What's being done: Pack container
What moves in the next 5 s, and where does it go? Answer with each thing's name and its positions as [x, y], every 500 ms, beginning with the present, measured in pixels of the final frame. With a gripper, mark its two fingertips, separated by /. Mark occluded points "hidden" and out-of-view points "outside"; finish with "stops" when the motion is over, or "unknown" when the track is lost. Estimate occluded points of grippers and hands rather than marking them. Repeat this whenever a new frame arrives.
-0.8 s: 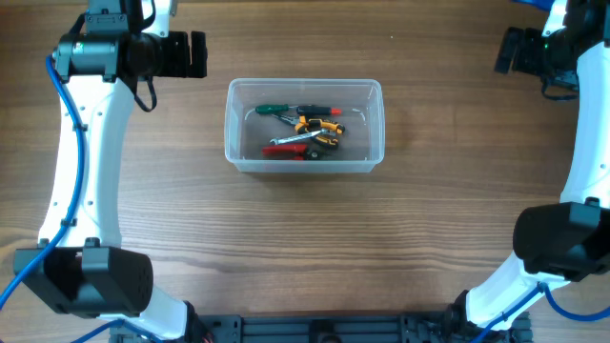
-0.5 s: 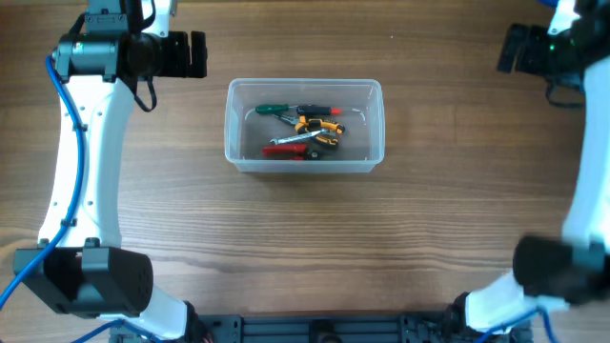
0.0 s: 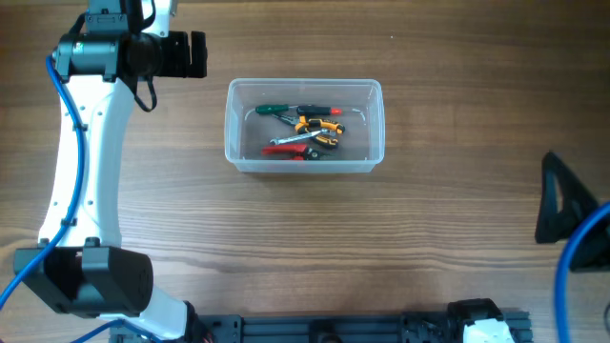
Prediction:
robot's left gripper: [153, 48]/[206, 52] [153, 48]/[206, 52] [153, 49]/[206, 53] [153, 49]/[206, 52] [153, 49]/[206, 52] [153, 49]/[206, 52] [153, 49]/[206, 52] [150, 47]/[203, 51] [6, 147]/[114, 157] [135, 178]/[195, 181] [164, 188]/[215, 192]
robot's right gripper: [546, 153]/outside [530, 127]/outside [472, 160]/[511, 169] [462, 165]/[499, 179] [463, 166]/[498, 180] [435, 174]/[488, 173] stops

